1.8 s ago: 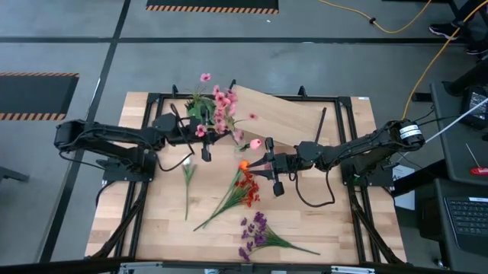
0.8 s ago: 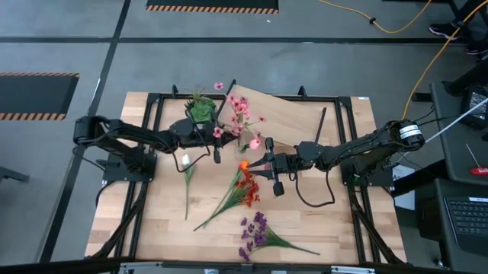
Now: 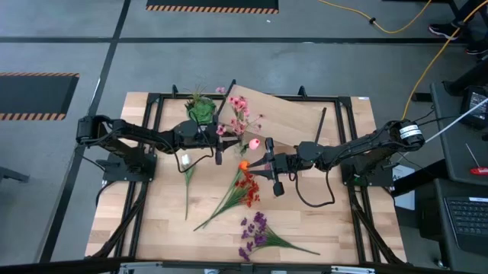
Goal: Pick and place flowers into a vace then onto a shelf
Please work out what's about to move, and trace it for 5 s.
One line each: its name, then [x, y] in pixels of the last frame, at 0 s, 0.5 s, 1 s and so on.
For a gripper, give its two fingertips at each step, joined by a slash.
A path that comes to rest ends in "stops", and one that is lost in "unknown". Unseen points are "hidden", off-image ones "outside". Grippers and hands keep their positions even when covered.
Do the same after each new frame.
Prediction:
pink flower bunch: [239, 119] [222, 118] stops
robot's left gripper: [240, 136]/[241, 141] [229, 129]/[230, 135] [205, 132]/[206, 138] [202, 160]/[202, 163] [212, 184]/[212, 185] [219, 195]/[218, 195] [222, 198]/[222, 198] stops
robot's right gripper: [248, 172]/[247, 167] [248, 172]/[247, 167] [248, 172]/[247, 167] [248, 172]/[247, 167] [249, 183]/[249, 181] [265, 203]/[265, 203] [281, 228]/[281, 228] [286, 238]/[286, 238] [285, 248]/[285, 247] [284, 245]/[284, 242] [283, 248]/[285, 237]

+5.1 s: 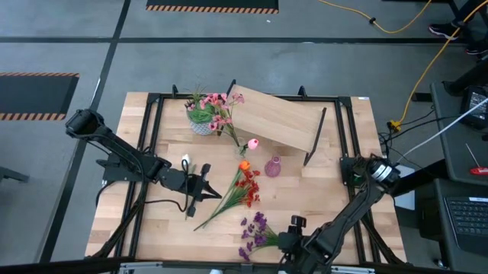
purple flower bunch: [267, 238] [267, 238] [267, 237] [264, 231] [264, 216] [259, 202] [253, 192] [250, 188] [239, 184] [233, 180] [233, 180]
robot's left gripper: [222, 198]/[222, 198] [222, 198]/[222, 198] [222, 198]/[222, 198] [222, 198]/[221, 198] [221, 197]/[221, 197] [222, 195]/[222, 195] [226, 186]/[225, 192] [229, 166]/[229, 180] [230, 168]/[230, 181] [234, 169]/[233, 182] [235, 169]/[234, 182]
robot's right gripper: [283, 248]/[285, 236] [282, 250]/[284, 239] [281, 246]/[283, 238] [280, 237]/[280, 237] [279, 222]/[280, 221] [271, 203]/[271, 203] [258, 193]/[258, 193] [249, 185]/[249, 184] [234, 180]/[234, 179] [230, 178]/[230, 177] [230, 178]/[230, 178]

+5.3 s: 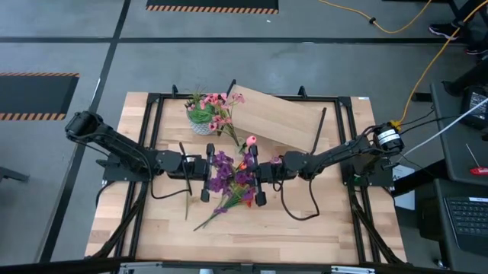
purple flower bunch: [233, 180] [232, 180] [227, 175] [219, 172] [213, 167] [213, 159] [220, 142] [231, 137] [232, 132] stops
robot's left gripper: [236, 169]/[235, 179] [235, 178]/[235, 179] [234, 178]/[234, 179] [223, 180]/[223, 181] [216, 170]/[216, 170] [216, 165]/[216, 166] [224, 151]/[224, 151] [236, 142]/[236, 143] [238, 137]/[239, 138] stops
robot's right gripper: [230, 178]/[230, 178] [230, 179]/[230, 178] [230, 182]/[230, 176] [234, 189]/[233, 178] [246, 192]/[246, 191] [257, 199]/[257, 198] [279, 185]/[279, 185] [285, 180]/[285, 180] stops

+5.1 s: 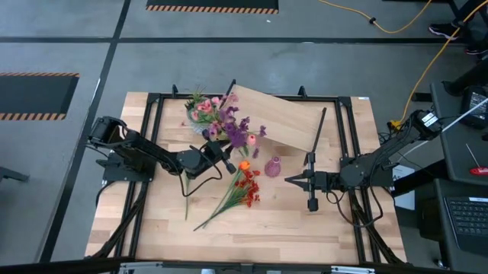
purple flower bunch: [235, 133] [232, 136] [229, 139] stops
robot's left gripper: [238, 138]/[239, 139] [236, 136]/[240, 141] [233, 135]/[238, 142] [230, 138]/[234, 146] [227, 140]/[231, 149] [217, 144]/[220, 153] [209, 160]/[209, 170] [202, 184]/[202, 185] [187, 184]/[187, 184] [183, 177]/[184, 177] [181, 178]/[186, 182]
robot's right gripper: [285, 181]/[285, 181] [285, 181]/[285, 181] [285, 181]/[285, 181] [285, 181]/[285, 181] [285, 181]/[285, 181] [285, 181]/[285, 180] [285, 181]/[285, 180] [284, 182]/[284, 182] [277, 188]/[277, 188] stops

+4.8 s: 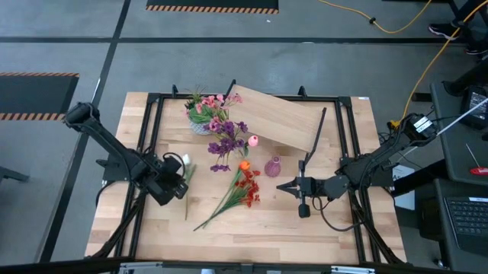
white tulip: [188, 179] [188, 179] [188, 179] [191, 181] [194, 184] [201, 190] [212, 198] [221, 203] [226, 213] [232, 210] [237, 201]
robot's left gripper: [182, 177]/[185, 180] [181, 178]/[187, 183] [183, 184]/[190, 188] [186, 188]/[186, 189] [186, 192]/[186, 192] [191, 196]/[191, 196] [203, 207]/[203, 207] [216, 201]/[216, 201] [221, 214]/[221, 214] [227, 208]/[227, 208] [232, 199]/[232, 199]
robot's right gripper: [277, 188]/[277, 188] [277, 189]/[277, 188] [277, 189]/[277, 189] [278, 189]/[278, 189] [278, 189]/[278, 189] [277, 188]/[277, 188] [277, 188]/[277, 188] [281, 198]/[281, 198] [284, 203]/[284, 203] [278, 202]/[278, 202] [255, 202]/[255, 197]

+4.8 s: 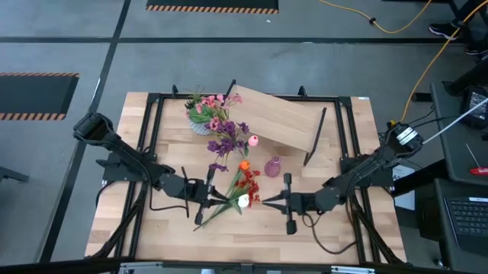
white tulip: [236, 202] [237, 199] [238, 196] [240, 195] [242, 194] [243, 193] [244, 194] [250, 202] [259, 202] [268, 185] [285, 165]
robot's left gripper: [231, 202]/[231, 202] [233, 198]/[233, 199] [234, 195]/[234, 195] [236, 191]/[236, 191] [240, 192]/[240, 192] [239, 193]/[239, 193] [239, 194]/[239, 196] [232, 198]/[230, 208] [215, 202]/[213, 210] [204, 200]/[204, 201] [207, 194]/[207, 195]
robot's right gripper: [262, 203]/[262, 201] [246, 202]/[247, 190] [241, 202]/[241, 187] [237, 200]/[237, 185] [236, 199]/[235, 186] [236, 196]/[236, 188] [236, 194]/[236, 193] [241, 204]/[241, 203] [250, 206]/[250, 206] [263, 186]/[263, 186] [279, 169]/[280, 169]

